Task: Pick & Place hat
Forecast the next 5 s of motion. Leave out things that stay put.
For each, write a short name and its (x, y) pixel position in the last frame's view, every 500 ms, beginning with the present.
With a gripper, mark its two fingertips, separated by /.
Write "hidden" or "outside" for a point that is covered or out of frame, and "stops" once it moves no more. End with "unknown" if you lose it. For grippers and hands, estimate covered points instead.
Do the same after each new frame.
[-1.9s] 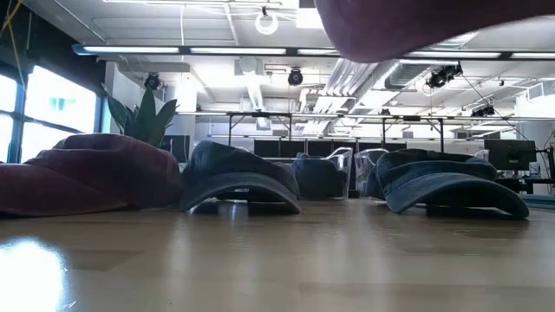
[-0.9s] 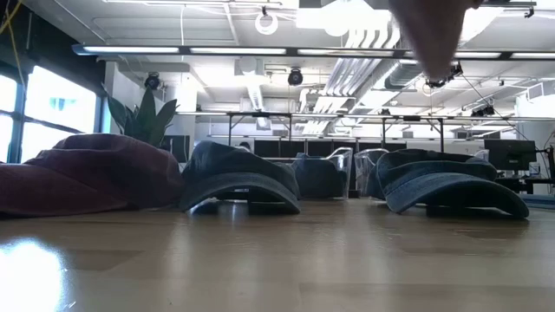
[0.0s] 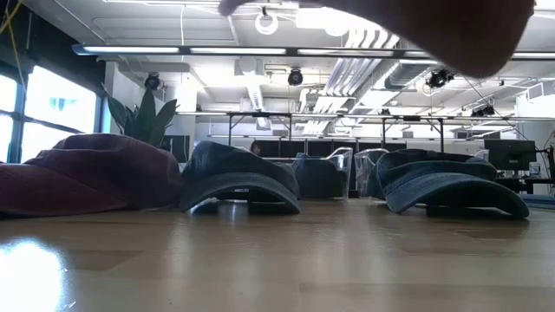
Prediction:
maroon baseball cap: (425, 9) (382, 22) (421, 31) (450, 46) (439, 84) (428, 121) (422, 146) (425, 152) (427, 156) (428, 159) (430, 164)
robot's left gripper: outside outside outside (300, 16)/(304, 0) (293, 6)/outside (279, 11)/(277, 2) (281, 29)/(281, 21) (296, 20)/(298, 11) (299, 17)/(301, 8) (311, 3)/outside (311, 2)/outside
robot's right gripper: outside outside outside (415, 1)/(416, 3) (417, 55)/(418, 56) (384, 93)/(385, 94) (414, 139)/(416, 139) (416, 137)/(426, 138) (416, 103)/(421, 105) (451, 146)/(451, 147) (388, 135)/(388, 135)

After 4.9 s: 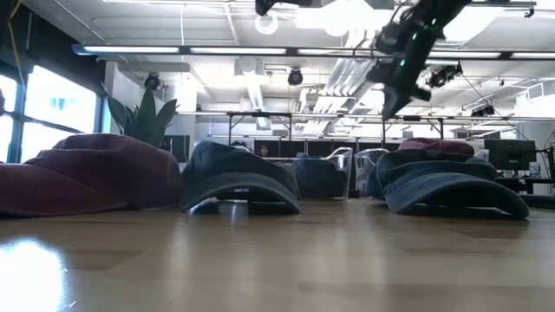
dark blue baseball cap: (444, 182) (444, 182) (444, 182) (444, 182) (444, 182) (444, 182) (421, 152) (398, 121) (400, 124) (432, 168) (447, 185)
robot's left gripper: (311, 2)/outside (310, 3)/outside (311, 2)/outside (310, 2)/outside (281, 29)/(283, 20) (277, 32)/(279, 23) (280, 29)/(281, 20) (280, 26)/(280, 17) (277, 17)/(274, 6) (267, 8)/outside outside
robot's right gripper: (386, 122)/(386, 122) (430, 157)/(430, 157) (425, 141)/(425, 141) (425, 145)/(425, 145) (398, 80)/(398, 81) (451, 157)/(440, 152) (427, 174)/(423, 170) (402, 92)/(402, 94) (404, 92)/(403, 93) (475, 161)/(469, 172) outside/(529, 96)

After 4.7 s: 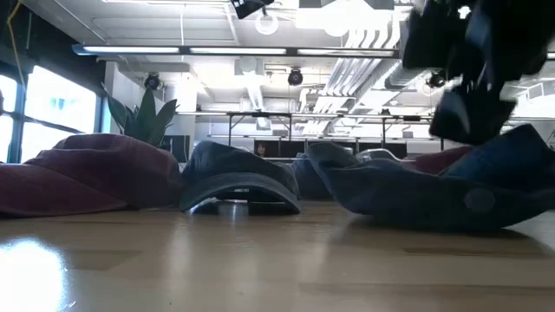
dark blue baseball cap: (447, 185) (447, 185) (448, 185) (450, 182) (448, 178) (448, 177) (450, 177) (452, 178) (465, 184) stops
robot's left gripper: outside outside (415, 87)/(430, 64) (319, 172)/(330, 159) (386, 156)/(400, 149) (327, 211)/(336, 209) (398, 174)/(410, 167) (384, 149)/(396, 138) (347, 136)/(355, 125) (368, 131)/(376, 124) (367, 161)/(374, 156)
robot's right gripper: (498, 86)/(477, 129) outside (502, 183)/(503, 192) (509, 163)/(509, 164) (509, 155)/(509, 156) (496, 138)/(496, 138) (501, 143)/(501, 144) (514, 152)/(514, 152) outside/(553, 159) outside outside

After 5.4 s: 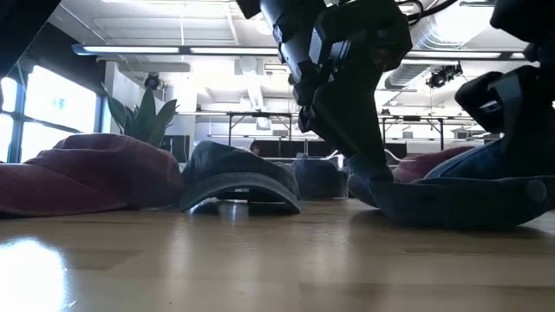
dark blue baseball cap: (467, 186) (467, 189) (507, 184) (505, 116) (503, 48) hidden (447, 52) (403, 73) (370, 84) (316, 95) (283, 116)
robot's left gripper: (368, 167)/(376, 162) (368, 167)/(377, 161) (354, 167)/(363, 162) outside outside outside (323, 1)/outside (279, 36)/(278, 30) (255, 64)/(257, 59) (246, 62)/(247, 60) (229, 62)/(230, 60)
robot's right gripper: (551, 153)/(507, 158) (517, 223)/(478, 210) outside outside outside outside outside (386, 9)/(386, 12) (353, 21)/(353, 24) (301, 47)/(301, 49) (277, 93)/(278, 95)

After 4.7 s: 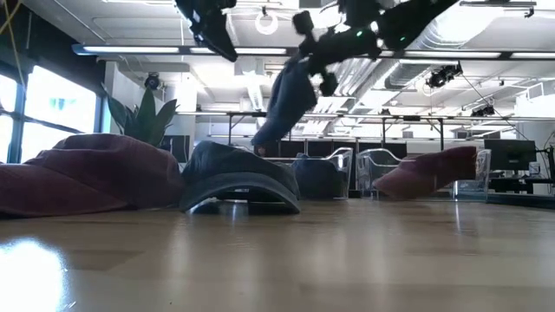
dark blue baseball cap: (286, 102) (281, 126) (287, 139) (293, 152) (296, 155) (296, 156) (299, 159) (302, 161) (302, 162) (307, 165) (309, 162)
robot's right gripper: (284, 65)/(284, 66) (273, 90)/(274, 92) (271, 104)/(272, 106) (304, 141)/(306, 142) (307, 109)/(316, 120) (291, 119)/(292, 120) (302, 150)/(302, 150) (320, 156)/(320, 156) (298, 119)/(298, 119) (323, 167)/(323, 167) (298, 131)/(298, 132)

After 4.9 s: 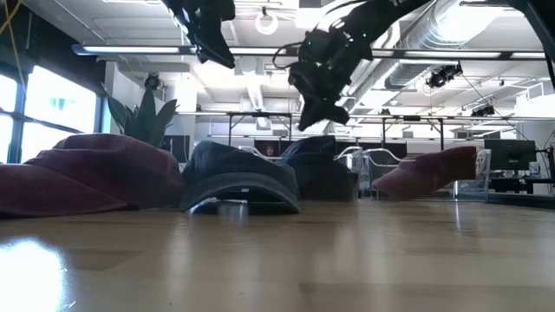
dark blue baseball cap: (240, 178) (240, 178) (240, 178) (240, 178) (242, 180) (260, 180) (282, 181) (306, 184) (291, 179) (273, 174) (247, 166)
robot's left gripper: (234, 67)/(234, 62) (232, 68)/(232, 63) (215, 84)/(214, 78) (217, 129)/(221, 123) (209, 168)/(224, 156) (222, 132)/(223, 130) (215, 162)/(226, 145) (246, 157)/(247, 153) (303, 14)/(302, 14) (290, 54)/(288, 51) (231, 82)/(225, 60)
robot's right gripper: (301, 129)/(301, 129) (325, 161)/(325, 161) (319, 105)/(319, 105) (339, 111)/(340, 112) (383, 69)/(384, 73) (387, 68)/(388, 71) (379, 72)/(379, 75) (370, 65)/(371, 68) (367, 26)/(367, 29) (379, 29)/(379, 31) (392, 75)/(390, 97)

